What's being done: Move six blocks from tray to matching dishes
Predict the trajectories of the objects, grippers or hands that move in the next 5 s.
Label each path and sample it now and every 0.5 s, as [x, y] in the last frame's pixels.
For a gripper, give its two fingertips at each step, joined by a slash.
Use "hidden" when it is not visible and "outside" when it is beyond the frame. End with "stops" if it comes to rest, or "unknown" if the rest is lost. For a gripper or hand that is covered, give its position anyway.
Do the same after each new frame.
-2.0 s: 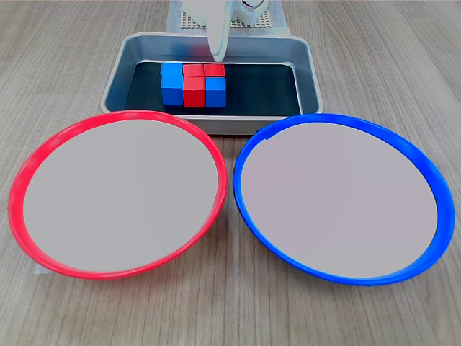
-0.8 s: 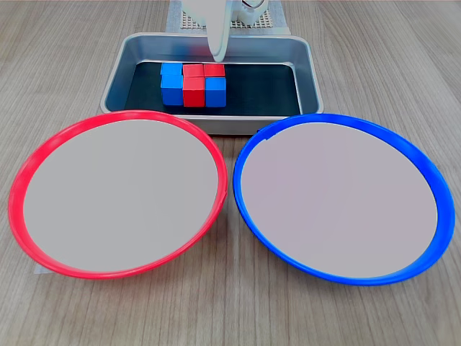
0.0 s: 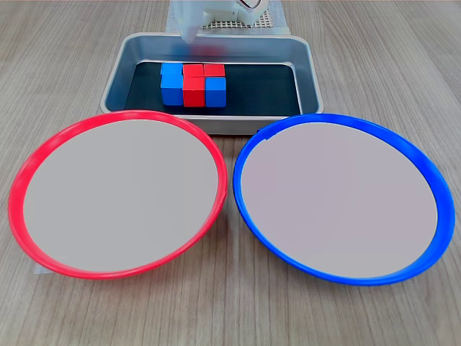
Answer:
blue block: [172, 77] [166, 84] [165, 87] stops
red block: [194, 79] [192, 94] [194, 100] [194, 101] [194, 101] [194, 101] [194, 101] [194, 101] [196, 100] stops
red block: [214, 78] [214, 78] [214, 78] [214, 78] [212, 69] [181, 129] [143, 207] stops
blue block: [172, 90] [166, 100] [163, 103] [163, 103] [163, 103] [163, 103] [163, 103] [163, 103] [163, 103] [154, 102] [317, 119]
red block: [194, 92] [198, 107] [208, 113] stops
white robot gripper: [190, 41]/[187, 43] [181, 76]/[187, 81] [187, 69]/[197, 72] [189, 68]/[230, 76] [197, 67]/[226, 73] [164, 109]/[185, 123] [120, 163]/[135, 186] [127, 99]/[155, 117] [144, 99]/[182, 112] [143, 97]/[169, 112] [297, 113]/[336, 128]

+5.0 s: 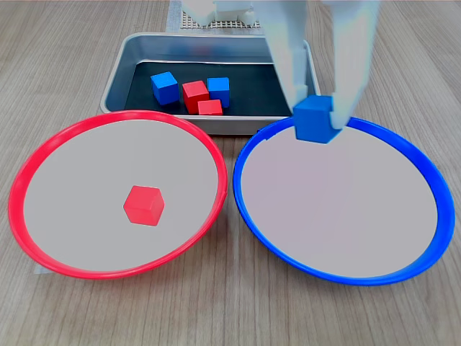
blue block: [165, 88] [165, 88] [165, 88] [165, 88] [168, 83] [171, 77] [176, 66] [211, 64] [333, 137] [342, 213] [342, 213]
blue block: [317, 119] [339, 219] [339, 219] [339, 219] [339, 219] [339, 219] [339, 219] [339, 219] [339, 223] [340, 241] [340, 241]
white robot gripper: [297, 113]/[336, 128] [238, 100]/[253, 105] [169, 65]/[192, 82] [139, 70]/[164, 91] [143, 74]/[171, 90] [150, 69]/[182, 80] [158, 65]/[190, 74] [197, 65]/[226, 75] [297, 105]/[326, 117] [220, 60]/[238, 64] [188, 88]/[230, 96]

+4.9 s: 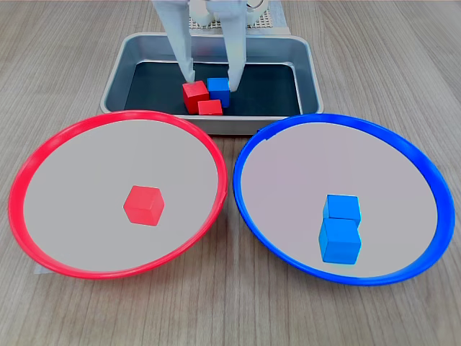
red block: [196, 97] [196, 97] [194, 89] [194, 86] [193, 83] [192, 81] [194, 79] [148, 110] [133, 141] [138, 171] [139, 177]
red block: [143, 205] [143, 205] [143, 205] [136, 216] [129, 226] [125, 232] stops
red block: [210, 114] [205, 115] [206, 85] [181, 129] [156, 173] [140, 200] [140, 200] [140, 200] [139, 202] [138, 205] [138, 205]
blue block: [219, 92] [219, 92] [219, 89] [220, 86] [221, 83] [221, 81] [221, 81] [221, 81] [221, 81] [221, 81] [217, 80]
white robot gripper: [191, 82]/[233, 92] [178, 110]/[220, 114] [191, 86]/[222, 92] [191, 78]/[211, 85] [191, 69]/[201, 79] [192, 67]/[195, 81] [192, 73]/[192, 87] [150, 101]/[138, 118] [157, 100]/[157, 117] [195, 80]/[224, 93] [203, 76]/[229, 86]

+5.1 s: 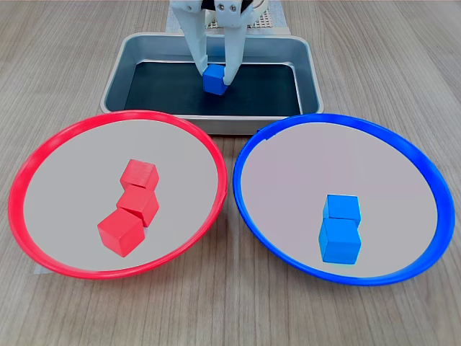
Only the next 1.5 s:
blue block: [215, 79] [255, 119] [294, 159] [326, 190]
white robot gripper: [203, 76]/[227, 85] [207, 66]/[222, 72] [212, 56]/[217, 58] [215, 48]/[213, 48]

